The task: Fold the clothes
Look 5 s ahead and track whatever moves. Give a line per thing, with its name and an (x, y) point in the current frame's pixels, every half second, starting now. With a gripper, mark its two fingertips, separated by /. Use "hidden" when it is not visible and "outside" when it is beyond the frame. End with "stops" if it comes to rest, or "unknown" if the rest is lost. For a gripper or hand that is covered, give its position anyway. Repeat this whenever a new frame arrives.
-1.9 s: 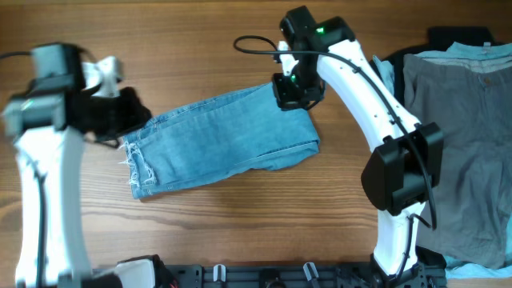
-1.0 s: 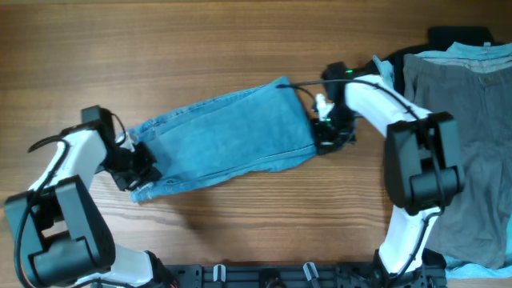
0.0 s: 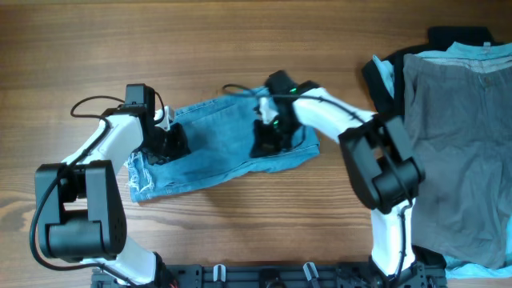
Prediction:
blue denim jeans: (226, 139) (233, 138) (232, 138) (232, 138) (202, 147) (214, 137) (224, 136) (224, 136) (221, 135) (233, 142) (243, 148)
robot's left gripper: (184, 154)/(188, 152) (137, 144)/(151, 135) (125, 183)/(151, 162) (150, 181)/(160, 175) (124, 163)/(124, 162) (163, 120)/(163, 120) (241, 121)/(250, 119) (210, 108)/(231, 100) (133, 107)/(156, 97) (139, 119)/(162, 109) (186, 121)/(186, 121)
robot's right gripper: (254, 155)/(255, 155) (310, 120)/(313, 121) (242, 142)/(248, 141) (239, 152)/(244, 152) (238, 159)/(241, 159) (268, 125)/(272, 126) (313, 113)/(317, 115) (288, 116)/(300, 117) (242, 153)/(253, 153) (263, 151)/(267, 151) (269, 125)/(270, 125)

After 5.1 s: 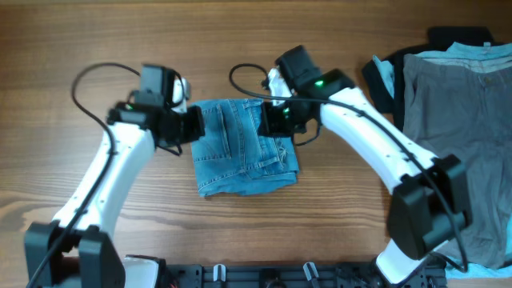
blue denim jeans: (244, 148) (244, 149) (244, 149) (229, 146) (226, 142) (226, 132) (226, 130) (226, 130) (229, 127) (163, 80) (128, 82)
robot's left gripper: (199, 127)/(199, 127) (203, 150)/(208, 149) (214, 172)/(214, 172) (165, 137)/(165, 137) (180, 153)/(182, 152) (194, 159)/(194, 159) (166, 158)/(190, 136) (187, 167)/(205, 144) (216, 141)/(216, 139) (165, 102)/(167, 100) (117, 90)/(118, 87)
robot's right gripper: (261, 131)/(262, 131) (254, 169)/(258, 170) (270, 127)/(278, 127) (261, 117)/(268, 116) (249, 135)/(252, 135) (255, 135)/(259, 135) (255, 126)/(259, 126) (252, 139)/(255, 139) (253, 143)/(256, 143) (276, 110)/(279, 110) (279, 111)/(282, 111)

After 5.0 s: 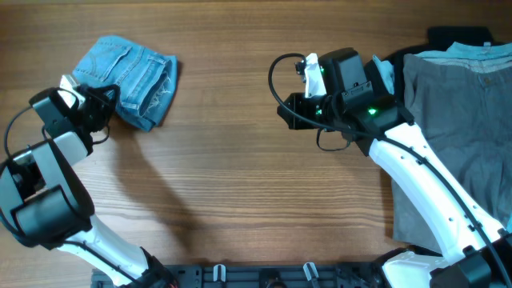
robot's left gripper: (117, 90)/(118, 87) (107, 103)/(112, 78) (93, 146)/(114, 116) (95, 143)/(140, 138) (95, 147)/(142, 142) (95, 147)/(142, 142) (96, 147)/(142, 143) (96, 147)/(142, 143) (102, 146)/(149, 144) (125, 133)/(176, 149) (150, 149)/(192, 162)
robot's right gripper: (279, 111)/(282, 111) (283, 121)/(286, 121) (285, 125)/(289, 124) (342, 141)/(387, 127) (349, 165)/(394, 151) (356, 149)/(405, 137) (347, 161)/(390, 150) (342, 157)/(384, 145) stops

